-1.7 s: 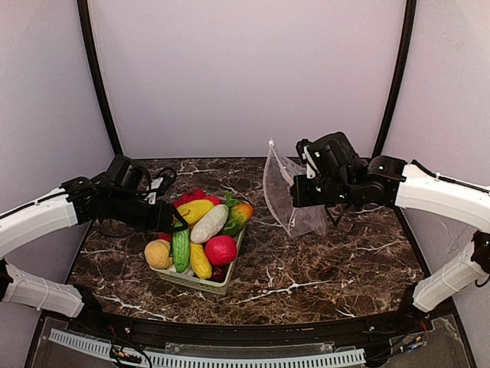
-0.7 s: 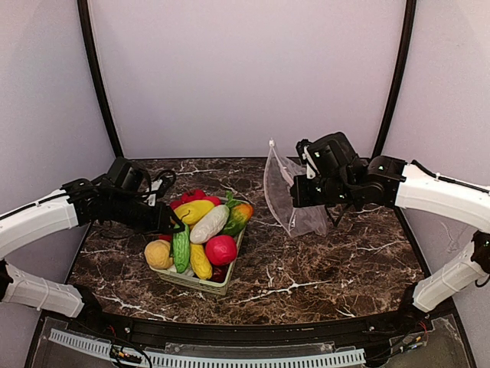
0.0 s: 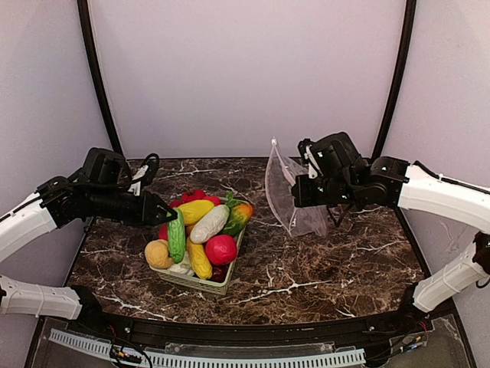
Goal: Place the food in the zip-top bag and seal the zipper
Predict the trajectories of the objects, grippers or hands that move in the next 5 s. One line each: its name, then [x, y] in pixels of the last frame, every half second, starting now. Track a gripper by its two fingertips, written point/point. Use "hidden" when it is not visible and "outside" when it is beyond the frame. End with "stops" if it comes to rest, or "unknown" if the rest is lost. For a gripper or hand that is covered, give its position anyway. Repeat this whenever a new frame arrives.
clear zip-top bag: [295, 195] [283, 193] [273, 194] stops
green bumpy cucumber: [176, 235] [209, 179] [247, 144] [254, 154] [258, 169] [277, 215] [283, 228] stops
robot's left gripper: [169, 217]/[176, 216] [190, 149]/[194, 150] [237, 125]/[240, 129] [246, 135]/[250, 139] [248, 150]/[253, 155] [247, 155]/[257, 164] [232, 162]/[248, 168] [192, 193]/[211, 194] [188, 225]/[206, 224] [188, 234]/[205, 233] [190, 233]/[206, 232]
robot's right gripper: [293, 190]/[294, 190] [287, 190]/[288, 190] [277, 188]/[277, 188] [275, 185]/[276, 185] [276, 183]/[276, 183] stops

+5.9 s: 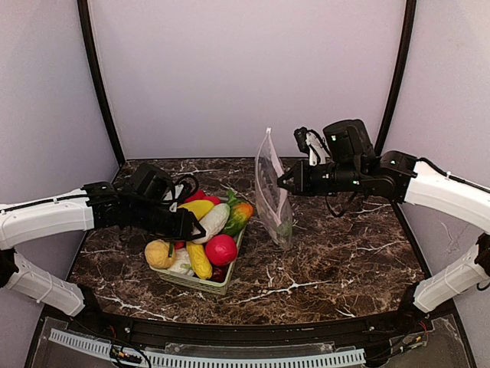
clear zip-top bag: [273, 193] [273, 193] [273, 193] [271, 198] [273, 198] [274, 198] [273, 202] [271, 211] [272, 219] stops
green bumpy cucumber: [283, 230] [283, 230] [283, 230] [279, 231] [281, 229] [287, 226] [292, 225] [294, 234] [295, 244] stops
white radish with green leaves: [211, 222] [211, 218] [209, 206] [216, 175] [234, 176] [240, 193] [236, 205] [238, 202] [243, 200] [251, 204] [263, 214]
robot's left gripper: [193, 234]/[204, 233] [193, 232]/[203, 231] [189, 223]/[198, 222] [189, 192]/[195, 191] [215, 192]/[221, 189] [220, 207]/[227, 203] [214, 221]/[221, 218] [214, 219]/[221, 216] [225, 211]/[232, 208] [229, 212]/[240, 207] [229, 210]/[242, 204]
robot's right gripper: [279, 181]/[279, 181] [279, 182]/[280, 182] [279, 182]/[280, 182] [278, 186]/[279, 186] [279, 187]/[279, 187] [278, 185]/[279, 185] [268, 190]/[269, 189] [251, 206]/[251, 206] [247, 206]/[248, 205] [252, 198]/[253, 198] [255, 197]/[256, 197]

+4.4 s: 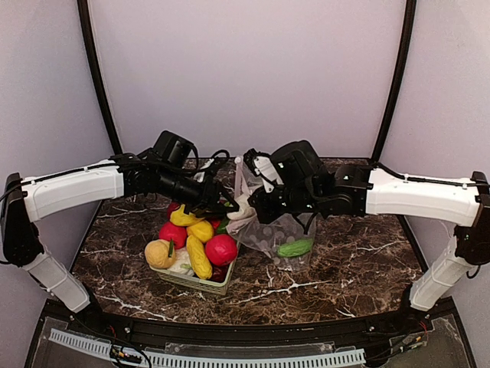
clear zip-top bag: [273, 220] [274, 217] [276, 214] [281, 213] [285, 211] stops
white radish with green leaves: [248, 202] [261, 212] [273, 222] [281, 221] [289, 219] stops
robot's left gripper: [228, 213]/[238, 209] [229, 211]/[242, 205] [219, 195]/[235, 190] [173, 190]/[194, 187] [167, 221]/[188, 218] [168, 218]/[186, 213] [171, 219]/[188, 214] stops
robot's right gripper: [250, 201]/[251, 200] [255, 197]/[256, 196] [262, 193]/[263, 193] [279, 184]/[280, 184] [278, 186]/[278, 186] stops

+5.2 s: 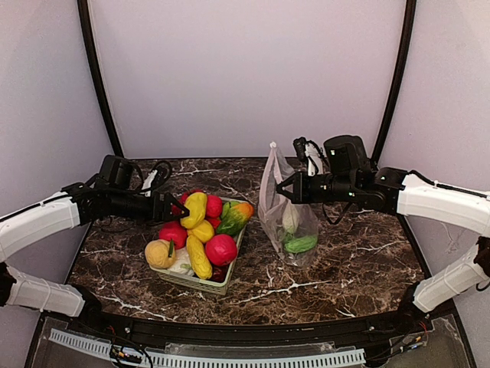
clear zip-top bag: [286, 211] [286, 211] [286, 211] [286, 211] [286, 211] [285, 212] [276, 214] [267, 217] [262, 221] [262, 227] [265, 233]
green bumpy cucumber: [300, 244] [300, 244] [300, 244] [300, 244] [301, 244] [301, 244] [290, 245] [283, 246] [281, 250] [283, 256] [287, 261]
white radish with green leaves: [290, 219] [290, 219] [290, 219] [290, 219] [291, 219] [290, 222] [282, 226] [275, 230] [273, 235] [275, 240] [282, 245]
yellow mango: [194, 210] [194, 210] [194, 209] [196, 208] [194, 205] [192, 191] [217, 190] [231, 201] [235, 203] [239, 201] [244, 201]
robot's left gripper: [174, 217]/[188, 213] [179, 217]/[194, 211] [184, 218]/[198, 211] [187, 219]/[197, 213] [186, 217]/[195, 212] [180, 207]/[187, 202] [208, 197]/[214, 192] [220, 213]/[227, 208] [223, 215]/[230, 210] [226, 215]/[234, 209] [229, 210]/[238, 203]
robot's right gripper: [278, 188]/[278, 188] [278, 187]/[278, 187] [278, 187]/[278, 187] [278, 186]/[279, 186] [278, 188]/[279, 188] [277, 190]/[277, 190] [270, 193]/[270, 193] [259, 200]/[260, 199] [253, 206]/[254, 206] [245, 216]/[245, 216] [243, 214]/[243, 213]

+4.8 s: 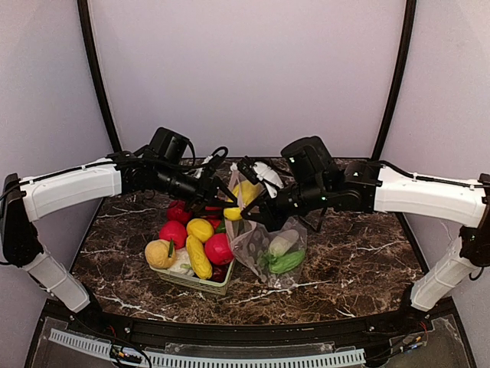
clear zip-top bag: [266, 233] [266, 231] [267, 229] [275, 222] [282, 217] [283, 217] [283, 217] [283, 217] [283, 217] [283, 216] [272, 216]
green bumpy cucumber: [287, 261] [287, 261] [289, 260] [292, 256] [295, 253] [296, 252] [296, 252] [296, 252] [296, 252] [296, 252] [284, 252]
white radish with green leaves: [282, 245] [283, 244] [285, 244] [290, 240] [293, 237] [294, 237] [294, 237] [294, 237] [294, 237] [294, 237] [279, 237]
yellow mango: [243, 199] [251, 215] [261, 235] [271, 237] [276, 232] [277, 232] [277, 232] [277, 232] [277, 232] [278, 232] [265, 234]
yellow-orange peach with leaf: [160, 254] [160, 254] [160, 254] [160, 254] [160, 254] [160, 254] [160, 254] [161, 254] [161, 254] [154, 243] [180, 205]
robot's left gripper: [230, 211]/[238, 205] [227, 212]/[240, 204] [219, 203]/[234, 196] [188, 193]/[205, 189] [152, 228]/[174, 226] [145, 252]/[169, 248] [144, 251]/[169, 247] [147, 252]/[169, 248] [149, 252]/[168, 248] [143, 242]/[161, 239] [154, 199]/[166, 194]
robot's right gripper: [242, 216]/[243, 215] [243, 210]/[244, 210] [247, 206]/[247, 205] [265, 192]/[265, 192] [273, 187]/[273, 186] [273, 187]/[273, 187] [273, 187]/[273, 187] [273, 188]/[273, 187] [273, 188]/[273, 188] [274, 187]/[275, 187] [268, 188]/[269, 188]

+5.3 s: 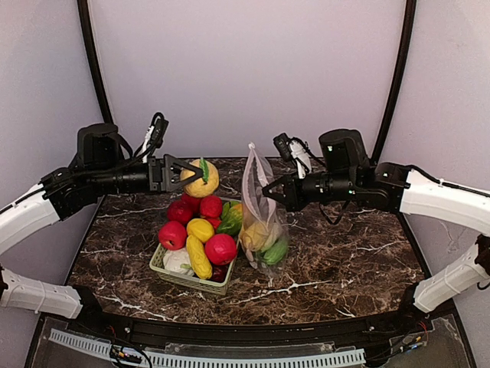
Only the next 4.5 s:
clear zip-top bag: [263, 216] [263, 217] [265, 220] [268, 226] [272, 230] [275, 231] stops
green bumpy cucumber: [276, 251] [276, 251] [277, 256] [278, 263] [277, 265] [278, 269] [279, 269] [282, 263] stops
white radish with green leaves: [269, 238] [269, 238] [272, 242] [278, 249] [281, 251] [283, 255] [284, 255] [286, 249] stops
yellow mango: [255, 235] [255, 236] [257, 237] [261, 239] [263, 240] [265, 243] [266, 244] [268, 238] [269, 238] [266, 241]
yellow-orange peach with leaf: [200, 178] [233, 163] [245, 170] [247, 181] [252, 190] [255, 196] [257, 199] [260, 194] [262, 193] [277, 208]
robot's left gripper: [190, 176]/[201, 172] [224, 155]/[232, 149] [237, 168]/[247, 163] [237, 183]/[249, 179] [247, 188]/[262, 186] [252, 197]/[269, 198] [251, 199]/[273, 199] [246, 189]/[268, 190] [247, 191]/[257, 191] [259, 197]/[266, 197]
robot's right gripper: [263, 192]/[264, 192] [261, 194]/[261, 194] [262, 190]/[262, 190] [261, 185]/[261, 184] [260, 186]/[261, 186] [263, 187]/[263, 187] [267, 186]/[267, 186] stops

